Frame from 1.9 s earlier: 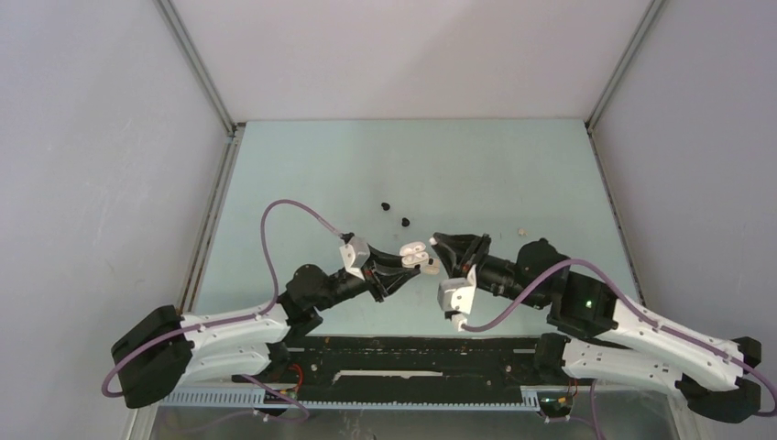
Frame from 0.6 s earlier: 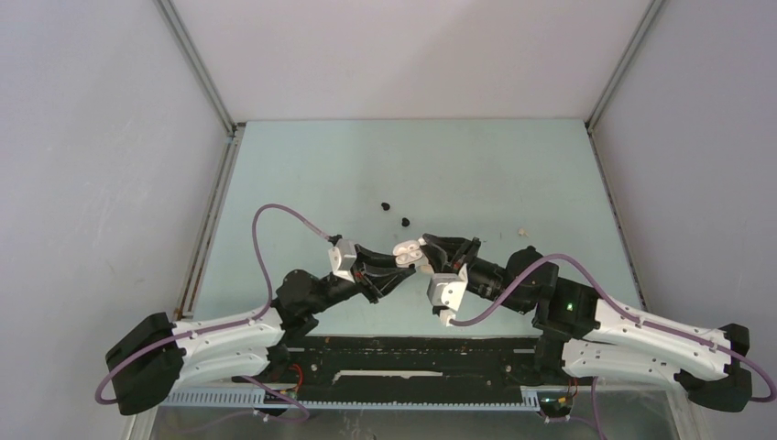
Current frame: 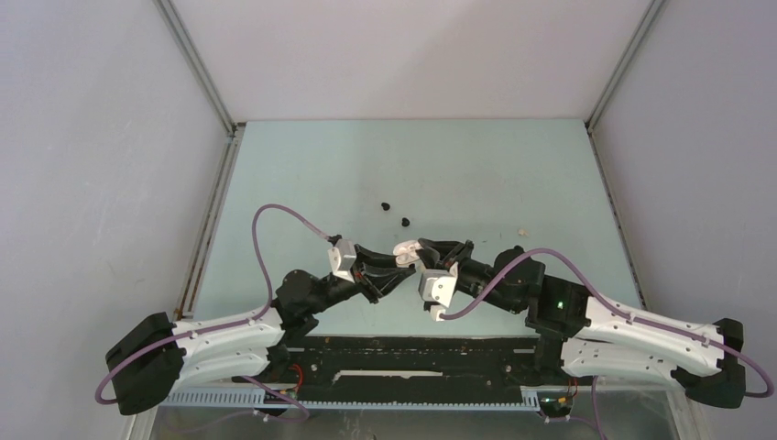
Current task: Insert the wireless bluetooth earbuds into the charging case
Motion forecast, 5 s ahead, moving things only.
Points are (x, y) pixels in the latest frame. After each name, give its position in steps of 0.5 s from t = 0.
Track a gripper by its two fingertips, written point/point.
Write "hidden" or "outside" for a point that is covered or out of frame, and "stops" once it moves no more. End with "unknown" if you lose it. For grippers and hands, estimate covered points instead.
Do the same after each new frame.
robot's right gripper: (416, 247)/(417, 242) (416, 249)/(417, 245) (417, 251)/(418, 246) (415, 251)/(416, 247) (414, 249)/(415, 245) (414, 250)/(415, 246) (410, 251)/(411, 247) (410, 252)/(410, 248) (405, 256)/(406, 252) (402, 259)/(403, 243) (443, 211)/(454, 185)

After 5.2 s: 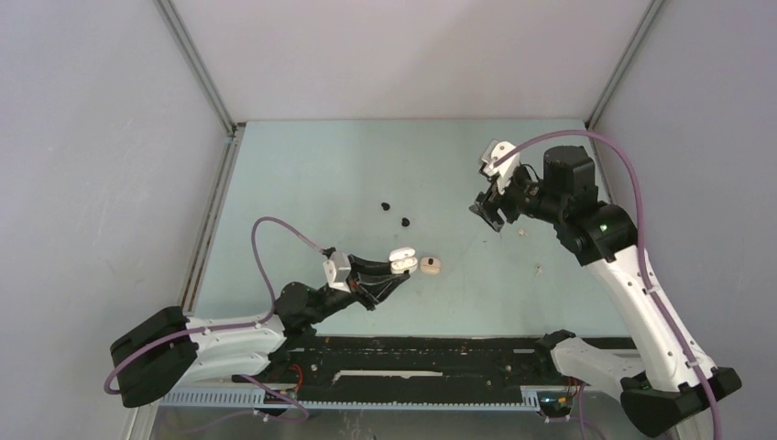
white charging case: (403, 260) (414, 262) (420, 273) (433, 276) (426, 268) (400, 247) (379, 244) (380, 246) (374, 251) stops
robot's left gripper: (406, 267)/(408, 272) (415, 271)/(417, 277) (420, 281)/(422, 287) (432, 283)/(434, 289) (434, 281)/(436, 287) (395, 250)/(400, 252) (380, 253)/(384, 252) (379, 256)/(385, 255) (360, 255)/(373, 252) (365, 268)/(381, 270) (364, 274)/(379, 277)
robot's right gripper: (469, 207)/(485, 180) (460, 272)/(463, 243) (450, 302)/(447, 265) (440, 314)/(433, 278) (443, 297)/(442, 261) (452, 255)/(467, 226) (454, 253)/(470, 224) (454, 253)/(470, 224) (455, 254)/(472, 227) (444, 270)/(456, 245) (434, 266)/(442, 241)

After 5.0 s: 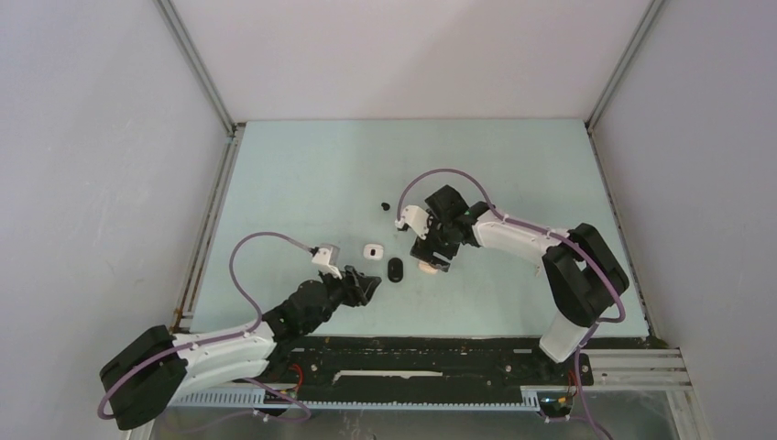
robot's left gripper: (364, 275)/(379, 277) (365, 270)/(378, 273) (361, 270)/(374, 273) (362, 272)/(375, 276) (362, 273)/(375, 276) (360, 273)/(373, 276) (364, 276)/(377, 280) (396, 266)/(410, 273) (419, 267)/(431, 271) (427, 271)/(436, 273) (433, 270)/(439, 271)
robot's right gripper: (434, 265)/(442, 241) (427, 265)/(435, 242) (429, 286)/(435, 265) (428, 290)/(430, 269) (424, 282)/(418, 254) (422, 287)/(414, 262) (424, 276)/(421, 261) (436, 279)/(435, 262) stops

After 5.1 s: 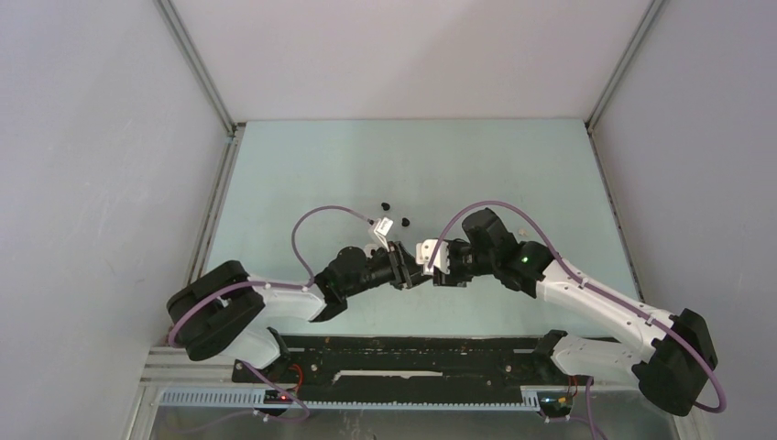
beige charging case: hidden (429, 286) (430, 292) (432, 297) (432, 295) (435, 292) (435, 292) (435, 293) (436, 297) stops
robot's left gripper: (434, 271)/(439, 271) (433, 275)/(435, 277) (434, 301)/(436, 307) (434, 298)/(436, 305) (435, 296)/(437, 302) (434, 297)/(437, 307) (434, 298)/(438, 308) (434, 295)/(438, 305) (435, 302)/(437, 308) stops
robot's right gripper: (434, 276)/(433, 259) (436, 282)/(436, 253) (440, 294)/(437, 273) (440, 302)/(437, 287) (439, 299)/(437, 292) (443, 294)/(442, 286) (443, 294)/(441, 287) (443, 296)/(442, 288) (444, 300)/(442, 293) stops

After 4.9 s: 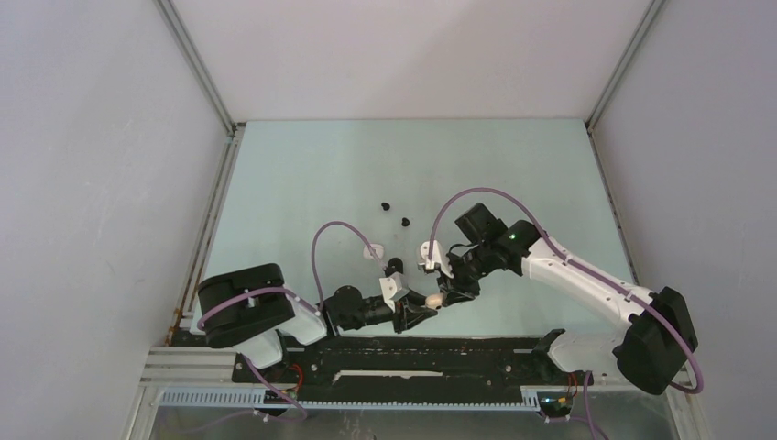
beige charging case: (435, 300) (435, 301) (433, 301) (434, 300) (435, 299) (434, 294) (432, 287) (425, 280) stops
robot's left gripper: (435, 303)/(438, 311) (436, 305)/(438, 310) (435, 304)/(438, 312) (436, 306)/(438, 310) (437, 304)/(438, 308) (439, 311)/(440, 314) (434, 295)/(435, 299) (425, 289)/(426, 293) stops
robot's right gripper: (442, 302)/(441, 295) (442, 304)/(441, 296) (442, 304)/(440, 297) (442, 303)/(440, 296) (443, 302)/(442, 291) (442, 286)/(442, 273) (484, 237)/(489, 228) (505, 215)/(510, 211) (512, 223)/(520, 216) (515, 229)/(524, 222) (518, 233)/(525, 228)

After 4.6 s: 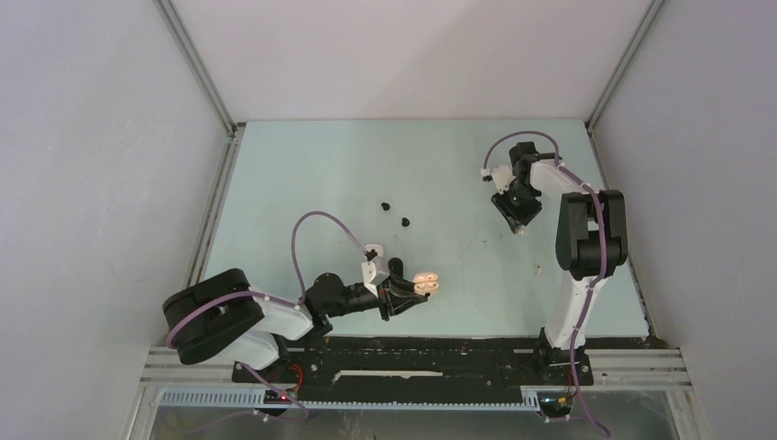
beige charging case: (426, 283) (426, 283) (426, 284) (427, 285) (428, 284) (429, 260) (426, 240) (427, 236) (429, 233) stops
beige earbud: (521, 232) (521, 232) (521, 232) hidden hidden hidden (449, 221) (442, 221) (436, 221) stops
robot's left gripper: (426, 292)/(427, 295) (426, 292)/(427, 296) (426, 293)/(427, 297) (426, 294)/(427, 298) (427, 294)/(428, 297) (433, 269)/(435, 273) (425, 250)/(428, 253) (432, 244)/(435, 247) stops
robot's right gripper: (515, 231)/(524, 224) (519, 234)/(525, 229) (517, 235)/(524, 231) (518, 234)/(522, 231) (498, 231)/(501, 229) (464, 220)/(466, 217) (447, 221)/(448, 218) (441, 218)/(442, 215) (435, 220)/(436, 217) stops

